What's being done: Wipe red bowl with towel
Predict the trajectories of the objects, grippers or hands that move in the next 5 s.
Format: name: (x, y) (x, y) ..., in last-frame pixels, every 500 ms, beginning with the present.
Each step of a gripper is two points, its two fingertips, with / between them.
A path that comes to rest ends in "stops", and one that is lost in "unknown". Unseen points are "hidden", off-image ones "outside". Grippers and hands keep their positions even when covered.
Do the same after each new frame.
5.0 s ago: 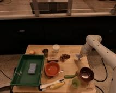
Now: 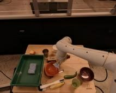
small gray towel: (57, 65) (56, 66) (56, 66) (56, 66) (55, 67) (55, 67) (54, 67) (54, 68) (53, 68) stops
robot's right gripper: (58, 65)/(58, 64) (56, 67)/(55, 66) (54, 68)/(54, 68) (55, 69)/(54, 69) (55, 69)/(54, 69) (55, 69)/(54, 69) (55, 69)/(54, 69) (54, 69)/(53, 68) (54, 68)/(53, 68) (54, 67)/(53, 67) (55, 68)/(55, 68)

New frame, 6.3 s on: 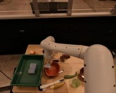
small gray towel: (48, 66) (50, 66) (52, 67) (55, 68) (49, 66) (46, 71) (51, 71) (54, 69) (52, 66) (50, 65) (50, 65)
robot's right gripper: (49, 65)/(49, 65) (51, 71)/(50, 71) (56, 71)/(55, 71) (56, 66)/(55, 66) (50, 66)/(50, 66) (48, 70)/(47, 70) (53, 72)/(53, 72) (56, 67)/(55, 67) (53, 64)/(52, 64) (52, 64)/(51, 64) (51, 64)/(51, 64)

